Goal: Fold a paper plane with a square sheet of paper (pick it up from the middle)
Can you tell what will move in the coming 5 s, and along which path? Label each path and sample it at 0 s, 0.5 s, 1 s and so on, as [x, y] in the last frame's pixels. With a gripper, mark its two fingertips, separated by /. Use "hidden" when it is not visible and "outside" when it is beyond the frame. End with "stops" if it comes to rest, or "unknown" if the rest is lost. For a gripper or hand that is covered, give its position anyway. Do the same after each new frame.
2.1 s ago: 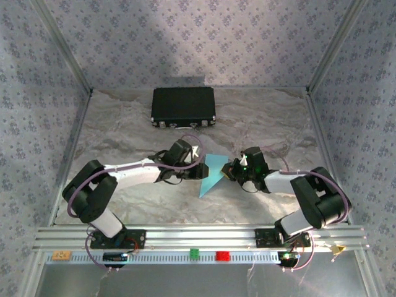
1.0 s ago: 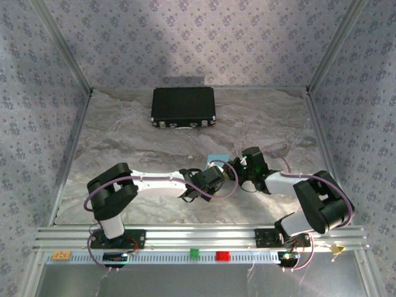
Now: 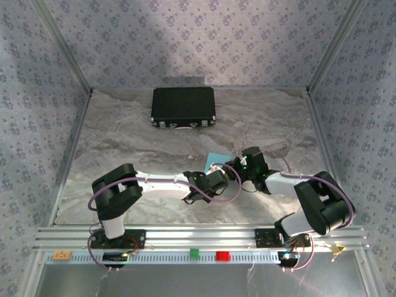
robot's right gripper: [221, 169]/[221, 169] [221, 168]/[221, 169] [221, 168]/[222, 169] [229, 162]/[233, 168] [230, 163]/[234, 169] [230, 164]/[233, 169] [222, 168]/[225, 169] [213, 168]/[215, 169] [212, 167]/[213, 168] stops

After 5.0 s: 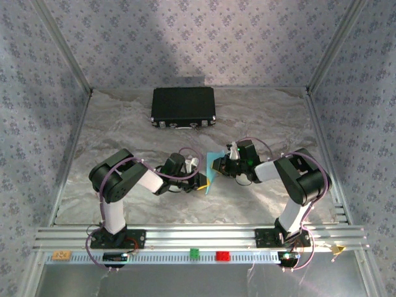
robot's left gripper: [209, 184]/[209, 184] [209, 184]/[209, 184] [209, 184]/[209, 183] [209, 185]/[209, 185] [208, 186]/[208, 186] [208, 188]/[208, 187] [207, 189]/[208, 189] [206, 192]/[206, 192] [200, 196]/[202, 195] [214, 179]/[215, 179] [217, 177]/[218, 177]

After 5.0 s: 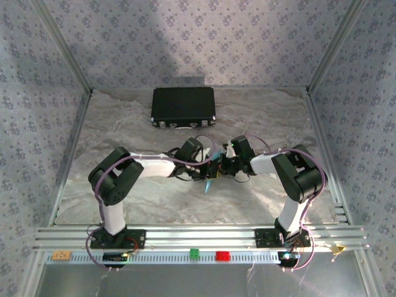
robot's left gripper: [217, 177]/[218, 177] [213, 183]/[214, 183] [211, 187]/[211, 187] [205, 193]/[205, 193] [203, 191]/[204, 191] [212, 175]/[212, 175] [211, 178]/[211, 178] [209, 184]/[209, 184] stops
robot's right gripper: [211, 168]/[212, 168] [211, 168]/[212, 168] [211, 168]/[212, 168] [211, 168]/[212, 168] [211, 168]/[212, 168] [211, 168]/[212, 168] [211, 167]/[212, 168] [215, 165]/[215, 166] [213, 172]/[214, 172] [220, 164]/[221, 164] [229, 157]/[230, 157]

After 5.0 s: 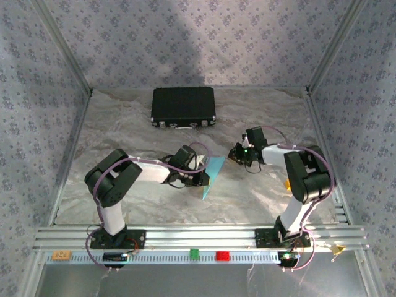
robot's left gripper: [209, 184]/[209, 184] [209, 184]/[209, 184] [209, 184]/[209, 184] [209, 184]/[209, 184] [209, 185]/[209, 185] [210, 185]/[210, 185] [215, 182]/[215, 182] [212, 187]/[212, 187] [203, 200]/[203, 200] [203, 196]/[203, 196] [211, 185]/[211, 185]
robot's right gripper: [229, 157]/[230, 157] [216, 159]/[217, 159] [225, 157]/[225, 158] [218, 157]/[219, 158] [214, 172]/[214, 172] stops

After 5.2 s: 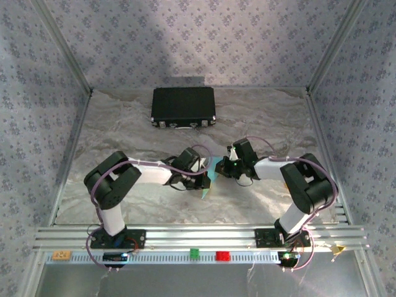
robot's left gripper: [210, 187]/[210, 187] [210, 187]/[210, 187] [210, 187]/[210, 187] [210, 187]/[210, 187] [210, 187]/[210, 187] [208, 187]/[210, 187] [199, 177]/[203, 176] [200, 182]/[203, 182] [201, 183]/[204, 183] [203, 183]/[206, 182] [204, 183]/[208, 182]
robot's right gripper: [215, 170]/[216, 170] [211, 178]/[211, 178] [215, 174]/[216, 174] [225, 162]/[225, 162] [233, 154]/[234, 154] [230, 169]/[231, 170] [223, 173]/[226, 174] [220, 178]/[222, 179] [219, 179]/[221, 180] [218, 182]/[220, 183] [217, 182]/[219, 183]

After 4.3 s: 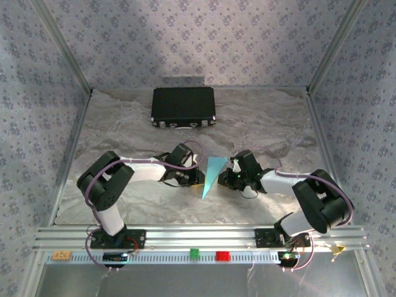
light blue folded paper: [213, 172] [213, 172] [213, 172] [214, 171] [213, 171] [199, 163] [194, 163] [193, 166] stops
robot's left gripper: [202, 183]/[205, 183] [204, 182]/[207, 182] [205, 184]/[209, 183] [207, 186]/[210, 185] [209, 185]/[210, 185] [198, 175]/[198, 175] [191, 177]/[191, 177] [190, 180]/[190, 180] stops

